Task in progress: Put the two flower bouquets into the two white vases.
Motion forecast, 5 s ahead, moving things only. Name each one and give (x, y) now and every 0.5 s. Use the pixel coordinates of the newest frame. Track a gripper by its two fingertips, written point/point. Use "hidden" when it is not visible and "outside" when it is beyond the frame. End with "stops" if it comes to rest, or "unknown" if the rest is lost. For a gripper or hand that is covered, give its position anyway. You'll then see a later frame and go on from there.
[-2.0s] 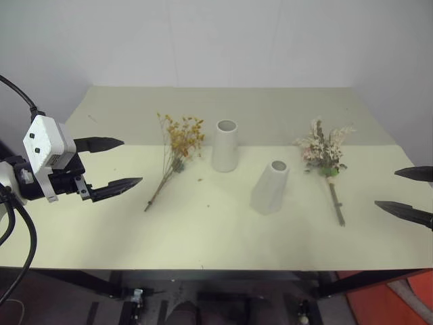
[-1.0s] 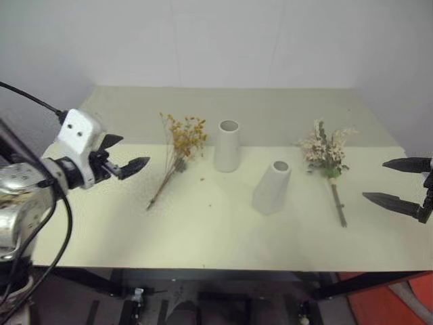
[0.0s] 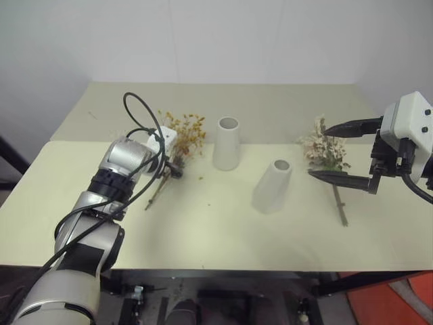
yellow flower bouquet: (177, 153) (175, 141) (158, 87) (143, 28) (154, 8) (168, 16) (191, 27) (208, 42) (217, 56) (222, 69) (225, 89)
left gripper: (162, 161)/(183, 173) (166, 159)/(171, 162) (156, 106)/(161, 108) (151, 46)/(156, 46) (168, 19)/(172, 18) (186, 29)/(189, 28) (209, 43)/(212, 43) (224, 63)/(227, 64) (231, 82)/(234, 83) (230, 93)/(236, 96) (214, 102)/(233, 114)
right gripper: (322, 133)/(307, 172) (324, 134)/(309, 172) (325, 136)/(309, 173) (331, 133)/(311, 169) (334, 139)/(307, 172) (341, 145)/(309, 175) (330, 140)/(298, 172) (324, 137)/(292, 171) (325, 140)/(294, 173) (329, 141)/(296, 173) (333, 139)/(299, 170)

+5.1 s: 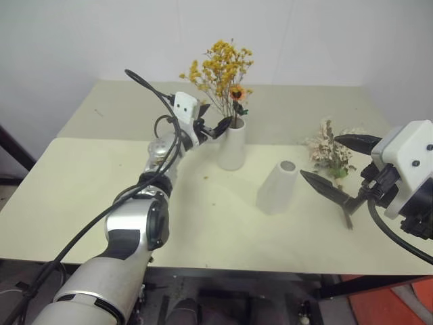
yellow flower bouquet: (226, 93) (224, 94) (223, 94) (220, 92) (218, 91) stops
pink and white flower bouquet: (329, 162) (329, 162) (329, 162) (329, 162) (337, 139) (345, 116) (376, 57) (373, 30) (352, 37) (336, 46) (330, 54)
left gripper: (210, 104)/(232, 117) (180, 101)/(200, 119) (198, 123)/(209, 155) (231, 125)/(237, 158) (228, 124)/(235, 157) (226, 123)/(233, 155) (224, 121)/(232, 152) (225, 115)/(233, 146) (223, 113)/(231, 145) stops
right gripper: (334, 139)/(300, 170) (347, 138)/(314, 162) (356, 146)/(331, 166) (342, 144)/(325, 173) (346, 130)/(333, 157) (351, 116)/(341, 140) (371, 81)/(360, 98) (356, 59)/(349, 61) (330, 72)/(324, 72) (311, 86)/(305, 87) (305, 97)/(299, 98)

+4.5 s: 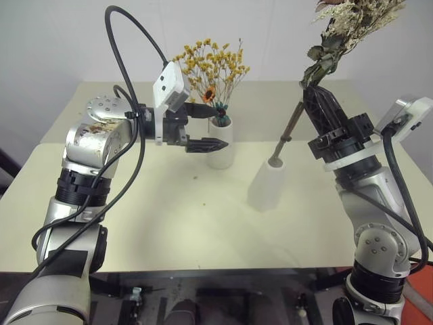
pink and white flower bouquet: (336, 46) (330, 54) (324, 62) (319, 69) (317, 71) (315, 74) (311, 78) (307, 87) (303, 99) (297, 111) (297, 115)
left gripper: (220, 112)/(229, 144) (220, 111)/(229, 143) (219, 110)/(229, 142) (219, 110)/(229, 142) (219, 109)/(229, 141) (218, 108)/(229, 140) (218, 107)/(228, 140) (218, 109)/(228, 142) (220, 111)/(228, 144) (210, 114)/(219, 147) (186, 121)/(201, 151)
right gripper: (311, 86)/(305, 87) (305, 97)/(299, 98) (299, 108)/(293, 109) (294, 116)/(288, 118) (291, 119)/(286, 120) (289, 121)/(283, 123) (286, 125)/(280, 126) (291, 131)/(273, 136) (299, 142)/(270, 152) (330, 157)/(302, 173) (377, 165)/(351, 187)

